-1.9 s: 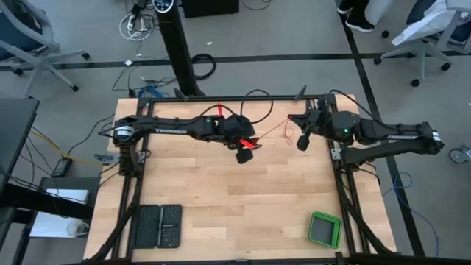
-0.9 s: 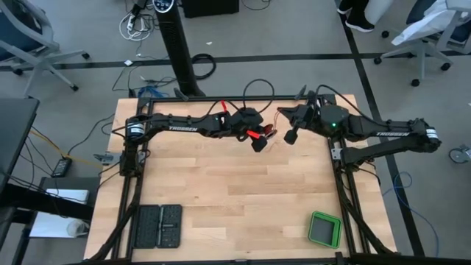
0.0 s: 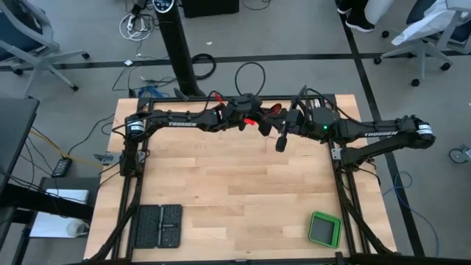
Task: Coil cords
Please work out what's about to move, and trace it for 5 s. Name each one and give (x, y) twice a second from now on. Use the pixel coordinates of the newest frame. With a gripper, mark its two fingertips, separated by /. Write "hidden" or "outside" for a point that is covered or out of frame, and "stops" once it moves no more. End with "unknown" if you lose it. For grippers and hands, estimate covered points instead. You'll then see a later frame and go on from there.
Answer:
spool of red wire: (277, 113) (283, 111) (284, 105) (286, 99) (287, 98) (287, 99) (287, 100) stops
robot's left gripper: (272, 111)/(272, 111) (277, 110)/(277, 110) (280, 105)/(280, 105) (281, 99)/(282, 99) stops
robot's right gripper: (262, 117)/(262, 117) (269, 116)/(269, 116) (274, 116)/(274, 116) (266, 119)/(266, 119) (263, 123)/(263, 123) (269, 114)/(269, 114) (264, 122)/(264, 122) (263, 127)/(263, 127) (265, 136)/(266, 127) (270, 141)/(271, 132) (287, 148)/(289, 140)

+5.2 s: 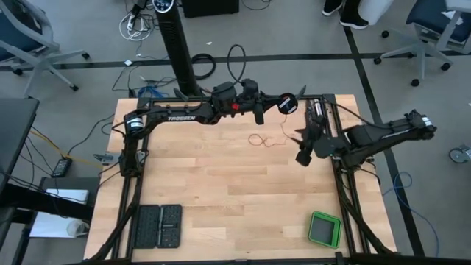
spool of red wire: (287, 104) (285, 139) (266, 158) (269, 156) (269, 154) (270, 150) (273, 151) (268, 145) (262, 141) (267, 151) (272, 160)
robot's left gripper: (282, 99)/(282, 99) (282, 132)/(282, 132) (265, 155)/(265, 155) (269, 153)/(269, 153) (270, 151)/(270, 151) (270, 138)/(270, 142) (261, 147)/(261, 152) (245, 140)/(248, 148) (249, 142)/(251, 150) (251, 145)/(252, 154) (252, 154)/(252, 164)
robot's right gripper: (292, 138)/(295, 131) (293, 152)/(295, 146) (289, 158)/(290, 152) (275, 156)/(276, 151) (273, 151)/(273, 151) (276, 147)/(276, 147) (280, 146)/(280, 146) (273, 144)/(273, 144) (267, 137)/(267, 137) (269, 145)/(269, 145) (276, 153)/(276, 153)

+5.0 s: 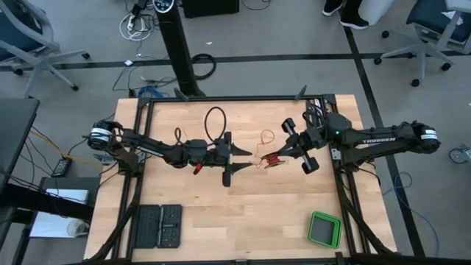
spool of red wire: (272, 160) (269, 162) (267, 165) (268, 158) (267, 154) (264, 156) (263, 154) (263, 147) (266, 139) (269, 135) (269, 140)
robot's left gripper: (252, 154)/(252, 164) (254, 155)/(254, 164) (255, 158)/(255, 167) (252, 159)/(253, 167) (253, 151)/(254, 160) (257, 145)/(259, 154) (258, 151)/(258, 151) (258, 145)/(258, 145) (259, 137)/(259, 137) (263, 133)/(263, 133) (264, 138)/(264, 138)
robot's right gripper: (277, 153)/(277, 153) (275, 154)/(275, 154) (273, 162)/(273, 162) (270, 144)/(270, 144) (275, 153)/(275, 153) (269, 151)/(269, 151) (267, 153)/(267, 152) (277, 151)/(276, 146) (266, 162)/(266, 158) (255, 166)/(255, 162) (260, 160)/(260, 160)

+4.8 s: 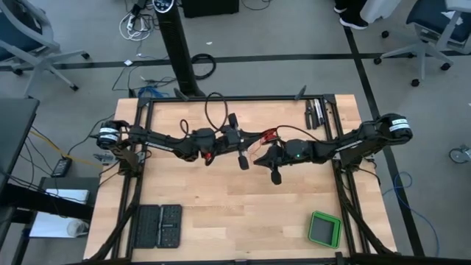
spool of red wire: (270, 135) (266, 145) (260, 142) (254, 135) (252, 129) (258, 125) (260, 125) (261, 125) (262, 122) (262, 126) (260, 132)
robot's left gripper: (264, 135)/(264, 135) (261, 143)/(261, 143) (254, 144)/(254, 144) (249, 134)/(249, 134) (246, 128)/(246, 128) (251, 124)/(251, 124) (255, 125)/(255, 125) (256, 125)/(256, 125) (257, 121)/(257, 121) (257, 123)/(257, 123) (254, 136)/(254, 136)
robot's right gripper: (254, 164)/(254, 163) (275, 147)/(275, 147) (290, 126)/(290, 126) (280, 128)/(280, 128) (259, 128)/(259, 128) (248, 139)/(248, 139) (262, 142)/(263, 141) (269, 156)/(270, 151) (255, 164)/(256, 159) (256, 161)/(256, 160) (284, 130)/(284, 130)

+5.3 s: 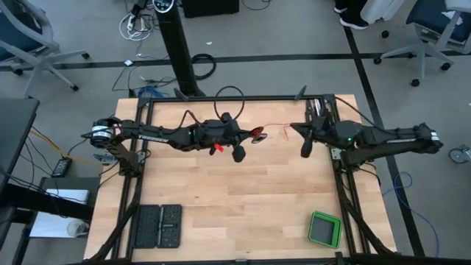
robot's left gripper: (252, 133)/(252, 133) (255, 129)/(255, 129) (255, 134)/(255, 134) (257, 134)/(257, 134) (260, 142)/(260, 142) (251, 138)/(251, 138) (249, 135)/(249, 135) (248, 131)/(248, 131) (253, 126)/(253, 126) (251, 125)/(251, 125) (249, 136)/(249, 136)
robot's right gripper: (291, 125)/(291, 125) (287, 137)/(287, 137) (287, 142)/(287, 142) (290, 137)/(290, 137) (296, 132)/(296, 132) (296, 127)/(296, 127) (277, 128)/(277, 128) (254, 140)/(254, 140) (249, 142)/(249, 142) (270, 142)/(270, 142) (268, 125)/(268, 125)

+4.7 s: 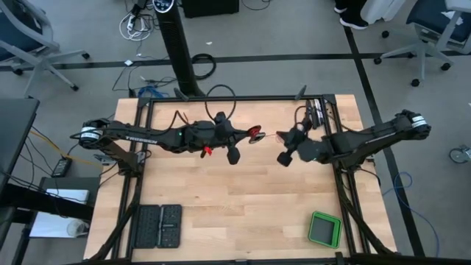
spool of red wire: (255, 134) (253, 132) (247, 124) (247, 125) (247, 125) (247, 126) (247, 129) (246, 124) (248, 124) (250, 125) (251, 127)
robot's left gripper: (249, 132)/(249, 132) (247, 132)/(247, 132) (242, 122)/(242, 122) (245, 122)/(245, 122) (243, 125)/(243, 125) (243, 125)/(243, 125) (242, 130)/(242, 130) (244, 125)/(244, 125) (246, 126)/(246, 126) stops
robot's right gripper: (277, 133)/(277, 133) (261, 128)/(261, 128) (250, 133)/(251, 130) (248, 149)/(251, 141) (260, 149)/(263, 142) (263, 143)/(263, 142) (258, 135)/(258, 135) (252, 138)/(252, 138) (243, 134)/(243, 134) (243, 138)/(243, 138) (257, 150)/(258, 146)

